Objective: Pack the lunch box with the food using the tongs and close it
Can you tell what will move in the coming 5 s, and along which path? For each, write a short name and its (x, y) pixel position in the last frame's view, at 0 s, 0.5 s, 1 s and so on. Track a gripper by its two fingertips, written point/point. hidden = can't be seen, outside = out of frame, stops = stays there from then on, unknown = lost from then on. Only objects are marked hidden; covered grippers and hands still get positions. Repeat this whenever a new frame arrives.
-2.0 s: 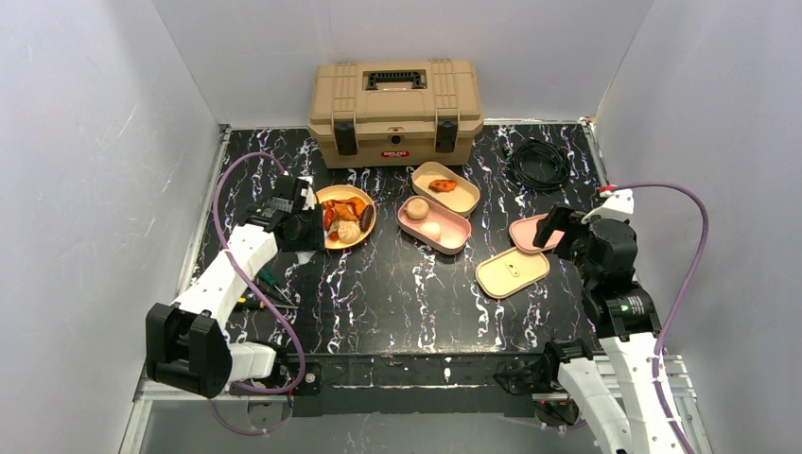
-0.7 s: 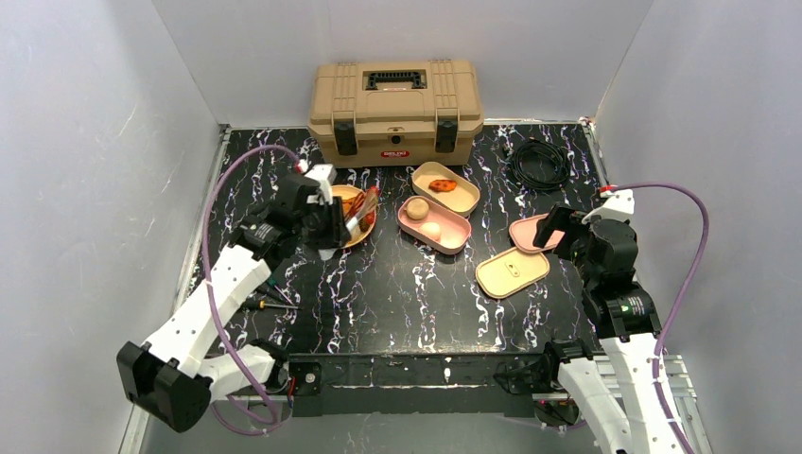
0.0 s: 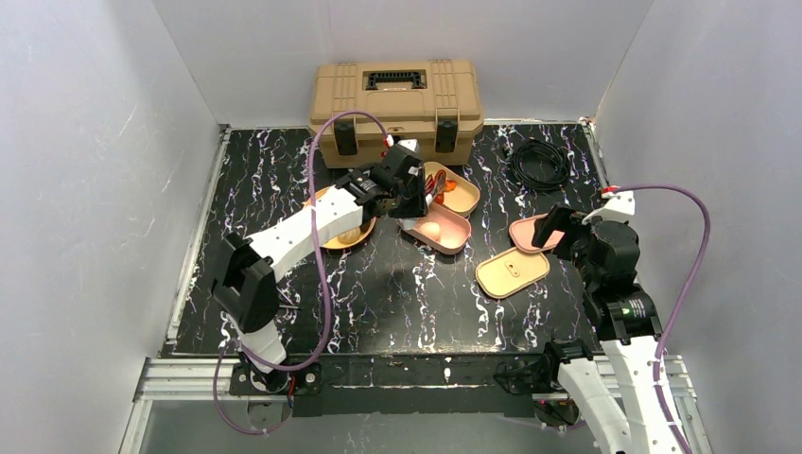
metal tongs: (424, 201) (428, 200) (433, 199) (435, 198) (432, 193) (429, 187) (389, 211) (348, 237) (341, 238) (345, 232) (349, 233)
robot's left gripper: (413, 209)/(425, 209) (428, 204)/(439, 201) (428, 206)/(439, 203) (426, 205)/(440, 202) (426, 205)/(440, 202) (417, 195)/(431, 194) (357, 232)/(370, 233) (321, 250)/(336, 252) (317, 238)/(333, 238) (329, 232)/(344, 233) (335, 238)/(348, 239)

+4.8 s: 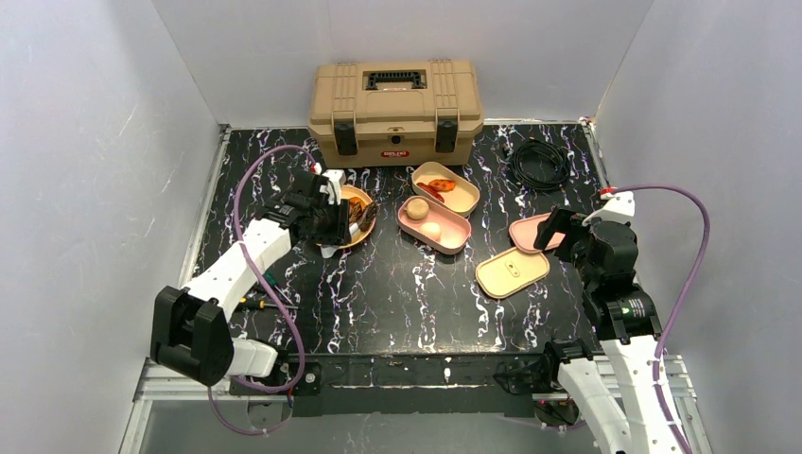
robot's left gripper: (335, 238)/(349, 239) (333, 238)/(345, 240) (332, 240)/(348, 243) (333, 241)/(347, 243) (332, 239)/(345, 241) (334, 241)/(346, 243) (335, 237)/(347, 239) (332, 235)/(345, 236) (330, 236)/(346, 237) (327, 223)/(342, 225) (331, 229)/(345, 232)

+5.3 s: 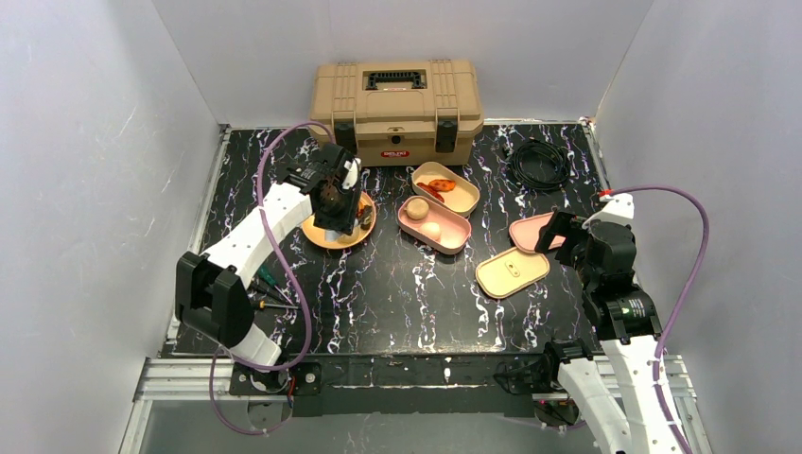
metal tongs: (348, 222) (349, 222) (350, 222) (349, 222) (349, 220) (367, 220) (413, 218) (440, 203) stops
dark brown food piece: (366, 217) (366, 217) (365, 217) (363, 215) (365, 211) (387, 204) (430, 203) (455, 190) stops
robot's left gripper: (335, 229)/(348, 232) (337, 229)/(350, 232) (337, 228)/(351, 231) (340, 229)/(349, 231) (335, 224)/(346, 226) (359, 233)/(370, 236) (409, 228)/(420, 232) (430, 210)/(442, 213) (432, 211)/(443, 212) stops

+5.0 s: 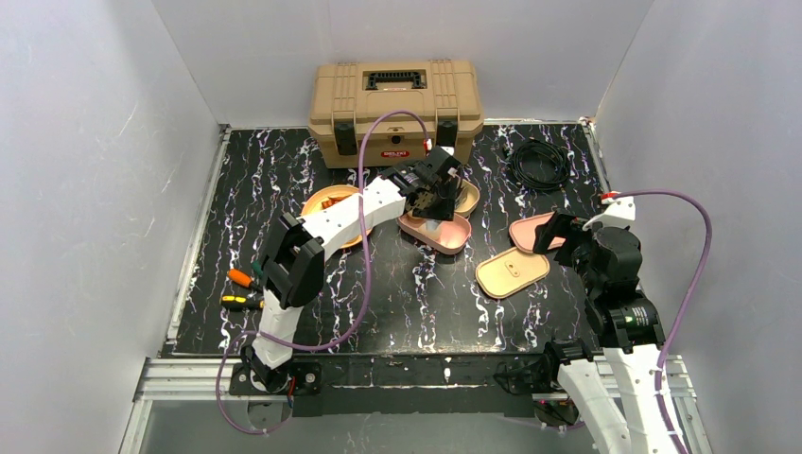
metal tongs: (445, 204) (431, 196) (353, 230) (330, 233) (333, 228) (341, 219) (343, 224) (341, 225) stops
robot's left gripper: (432, 214)/(448, 216) (420, 201)/(434, 203) (344, 235)/(358, 236) (316, 243)/(332, 242) (315, 240)/(333, 238) (326, 222)/(341, 222) (332, 233)/(347, 232) (325, 235)/(341, 235) (335, 233)/(350, 232) (333, 233)/(347, 233) (323, 230)/(336, 230)

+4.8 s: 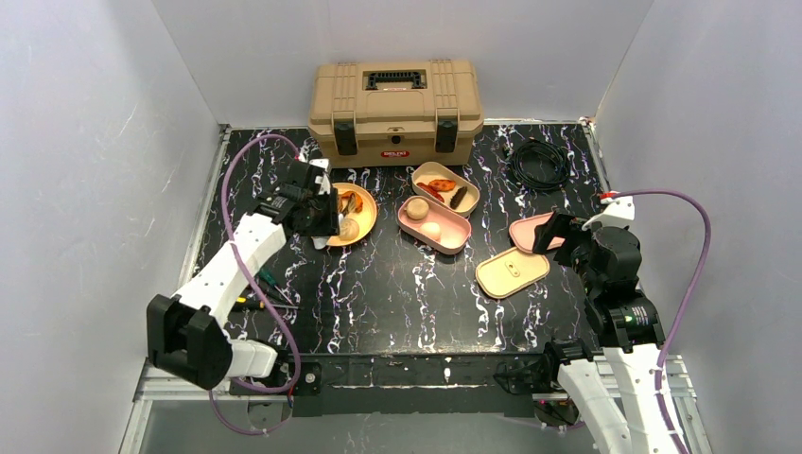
metal tongs: (335, 222) (341, 221) (347, 221) (346, 219) (341, 215) (377, 230) (408, 245) (431, 256) (435, 257) (429, 244) (374, 227)
curved orange chicken wing: (353, 202) (354, 201) (356, 201) (355, 198) (351, 182) (391, 191) (423, 209) (446, 226) (448, 232) stops
robot's left gripper: (323, 230)/(337, 230) (331, 231)/(344, 230) (334, 229)/(351, 229) (340, 231)/(347, 231) (332, 227)/(343, 226) (365, 237)/(376, 238) (412, 259)/(421, 258) (421, 265)/(431, 265) (422, 266)/(436, 265) (416, 253)/(430, 253) (373, 237)/(386, 240)

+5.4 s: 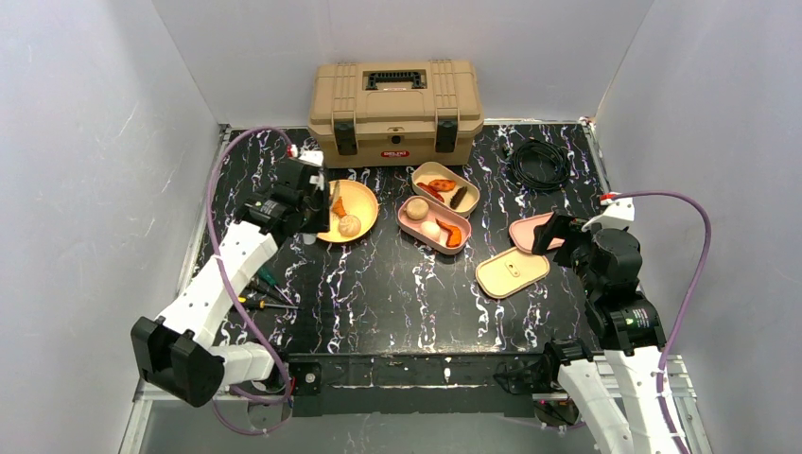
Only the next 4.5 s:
metal tongs: (323, 212) (309, 215) (313, 218) (316, 213) (318, 209) (320, 207) (329, 207) (353, 205) (373, 200) (394, 194)
fried chicken drumstick: (333, 204) (333, 204) (337, 203) (339, 201) (341, 201) (344, 201) (352, 197) (360, 190) (355, 195) (350, 201)
robot's left gripper: (310, 221)/(324, 221) (296, 223)/(309, 224) (301, 226)/(314, 227) (303, 220)/(315, 221) (305, 216)/(318, 218) (309, 212)/(321, 213) (308, 208)/(320, 209) (358, 215)/(370, 219) (381, 208)/(393, 211) (388, 198)/(400, 201)
robot's right gripper: (537, 227)/(575, 234) (537, 227)/(575, 234) (536, 227)/(575, 234) (536, 227)/(575, 234) (536, 227)/(574, 234) (536, 227)/(574, 234) (537, 227)/(575, 235) (538, 226)/(576, 234) (539, 226)/(578, 235) (556, 224)/(595, 240)

